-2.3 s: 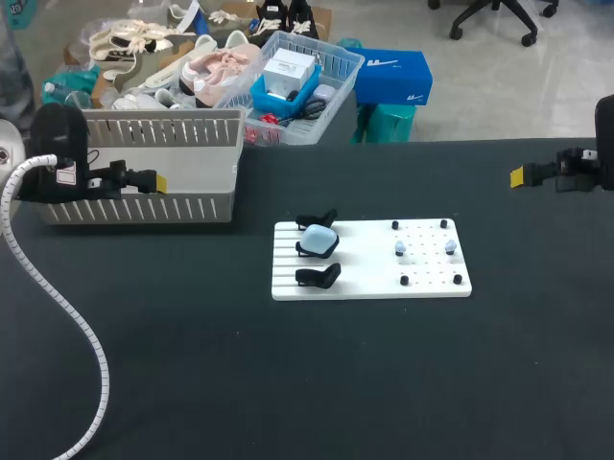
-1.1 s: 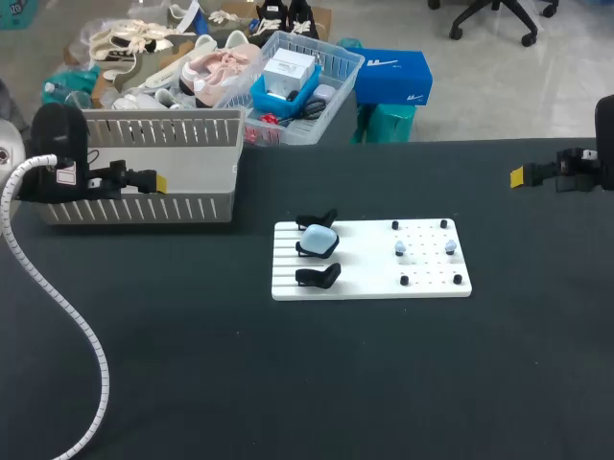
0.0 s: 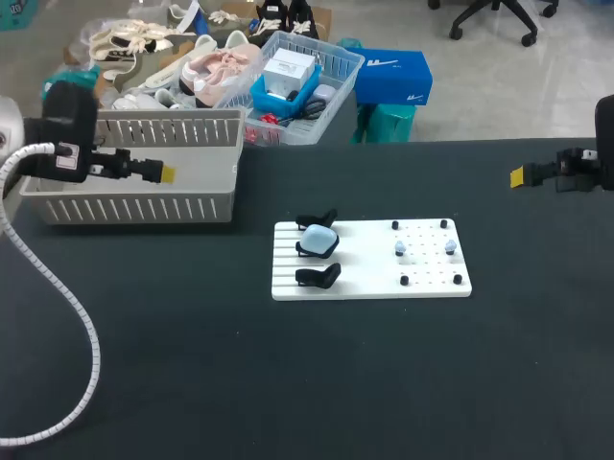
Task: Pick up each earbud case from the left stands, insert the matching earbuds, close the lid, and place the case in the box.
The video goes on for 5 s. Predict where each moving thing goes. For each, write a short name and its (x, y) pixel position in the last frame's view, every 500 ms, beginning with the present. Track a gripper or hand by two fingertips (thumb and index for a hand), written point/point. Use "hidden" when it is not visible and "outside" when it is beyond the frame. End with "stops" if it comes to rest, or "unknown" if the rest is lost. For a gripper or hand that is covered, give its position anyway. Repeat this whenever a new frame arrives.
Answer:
robot's left gripper: (132, 170)/(173, 176) (166, 149)/(189, 172) (204, 139)/(207, 176) (241, 171)/(237, 207) (264, 201)/(263, 229) (276, 220)/(275, 241) (290, 226)/(290, 248) (299, 231)/(300, 250) (304, 234)/(306, 251) (308, 233)/(309, 250) (310, 235)/(312, 251)

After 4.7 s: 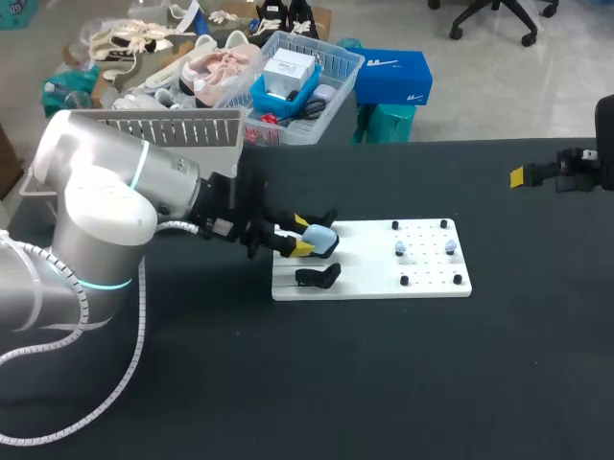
light blue earbud case: (319, 239) (319, 239) (319, 239) (319, 237) (309, 204) (304, 191) (306, 206) (308, 207) (312, 209) (333, 220) (338, 225)
robot's left gripper: (310, 233)/(311, 250) (311, 234)/(313, 250) (313, 236)/(314, 251) (314, 236)/(316, 247) (312, 200)/(312, 209) (298, 185)/(295, 198) (306, 203)/(304, 217) (307, 204)/(305, 218) (308, 207)/(307, 221) (337, 219)/(334, 232) (338, 229)/(336, 242)
robot's right gripper: (515, 182)/(556, 186) (515, 182)/(556, 186) (515, 182)/(556, 186) (515, 182)/(556, 186) (515, 182)/(556, 186) (515, 182)/(556, 186) (515, 182)/(556, 186) (515, 182)/(556, 186) (515, 182)/(556, 186) (515, 182)/(556, 186) (476, 210)/(514, 200)

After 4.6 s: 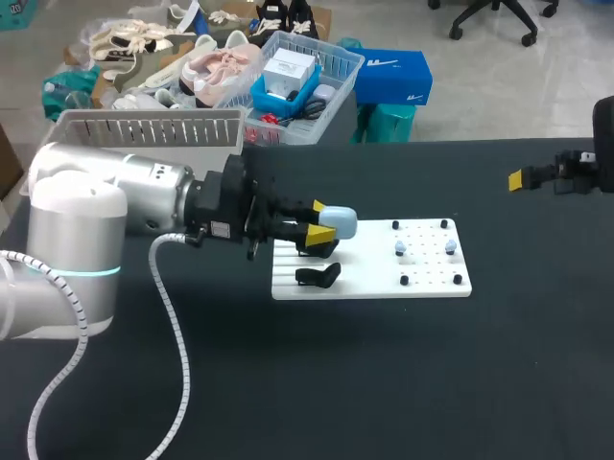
robot's right gripper: (513, 185)/(555, 188) (466, 217)/(503, 204) (424, 232)/(461, 216) (381, 239)/(417, 223) (362, 243)/(398, 229) (350, 245)/(386, 232) (347, 243)/(383, 230) (344, 240)/(382, 227) (347, 236)/(384, 224) (344, 225)/(382, 210) (344, 223)/(383, 208)

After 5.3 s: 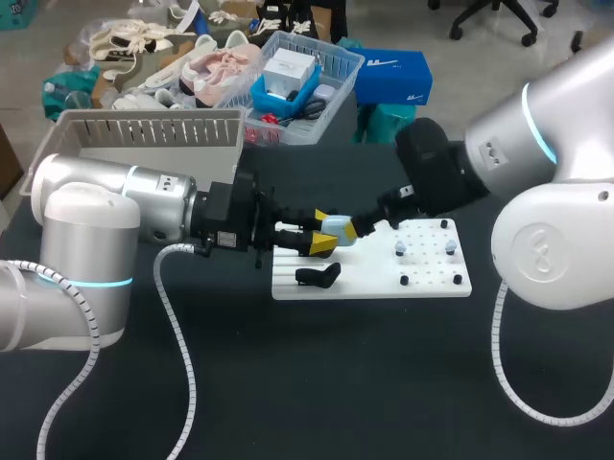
robot's right gripper: (350, 235)/(388, 221) (350, 243)/(389, 229) (350, 248)/(388, 233) (348, 244)/(386, 230) (347, 238)/(386, 225) (348, 235)/(387, 221) (346, 219)/(384, 203) (392, 207)/(432, 190) (436, 233)/(479, 211) (445, 250)/(476, 230) (445, 259)/(472, 238)

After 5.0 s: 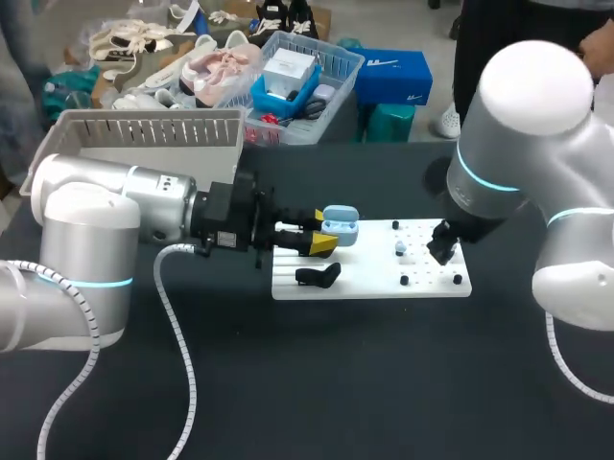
white sneaker: (123, 100) (123, 100) (123, 100) (122, 100) (120, 98) (125, 79) hidden hidden (88, 19) (61, 56) (69, 96)
hand on the left: outside (9, 21)/(10, 33) (83, 86)/(89, 103) (127, 104)/(122, 113) (118, 89)/(114, 101) (120, 44)/(115, 60) outside outside outside (43, 42)/(38, 55) (69, 88)/(65, 102)
hand on the right: (580, 48)/(584, 65) (570, 57)/(587, 66) (581, 55)/(601, 60) (577, 56)/(594, 61) (575, 63)/(591, 67) (568, 61)/(586, 66) outside outside outside outside outside
robot's right gripper: (445, 259)/(472, 238) (445, 255)/(464, 241) (446, 253)/(463, 240) (450, 252)/(463, 243) (453, 252)/(462, 246) (452, 241)/(459, 237) (435, 204)/(443, 199) (422, 196)/(429, 192) (423, 195)/(430, 190) (407, 204)/(416, 200) (385, 226)/(394, 222)

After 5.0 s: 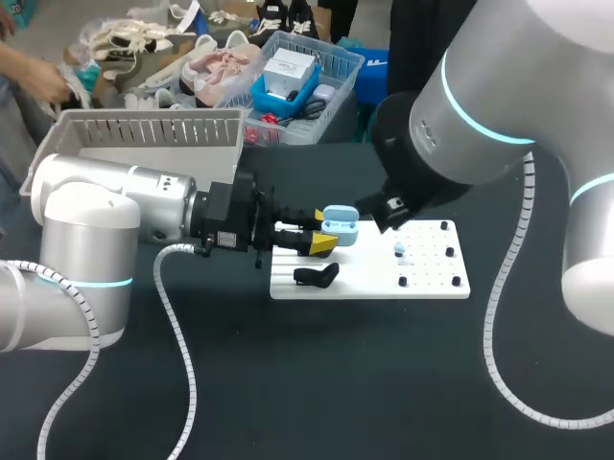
light blue earbud: hidden hidden hidden (379, 208) (361, 211) (358, 212) (380, 199) (370, 202) (358, 211) (354, 216) (355, 216)
hand on the left: (69, 88)/(65, 102) (98, 103)/(93, 114) (84, 80)/(67, 85) (61, 50)/(39, 55) (46, 24)/(33, 39) (42, 34)/(30, 50) (38, 29)/(28, 45) (8, 46)/(19, 54) outside outside (5, 17)/(19, 23)
robot's right gripper: (385, 226)/(394, 222) (385, 225)/(395, 222) (390, 214)/(400, 211) (372, 218)/(383, 216) (358, 222)/(369, 219) (355, 219)/(366, 216) (378, 205)/(389, 204) (369, 208)/(380, 207) (356, 217)/(367, 216) stops

